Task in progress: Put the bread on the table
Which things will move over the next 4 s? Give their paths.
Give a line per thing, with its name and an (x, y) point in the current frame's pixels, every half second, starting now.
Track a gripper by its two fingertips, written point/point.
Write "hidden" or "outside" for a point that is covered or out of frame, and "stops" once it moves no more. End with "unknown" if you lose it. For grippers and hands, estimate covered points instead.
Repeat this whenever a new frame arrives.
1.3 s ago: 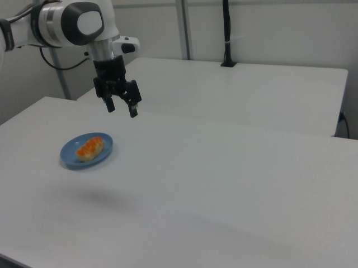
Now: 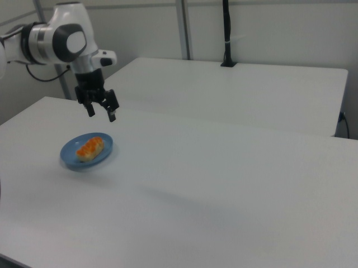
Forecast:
golden bread: (90, 149) (90, 148) (90, 141) (90, 134) (60, 149) (44, 184) (44, 185) stops
gripper: (113, 121)/(94, 117) (102, 144)/(86, 139) (100, 151)/(87, 147) (93, 136)/(90, 135) (63, 146)/(61, 145) (45, 181)/(43, 181) (54, 180)/(39, 177) (89, 129)/(69, 126) (130, 119)/(107, 114)

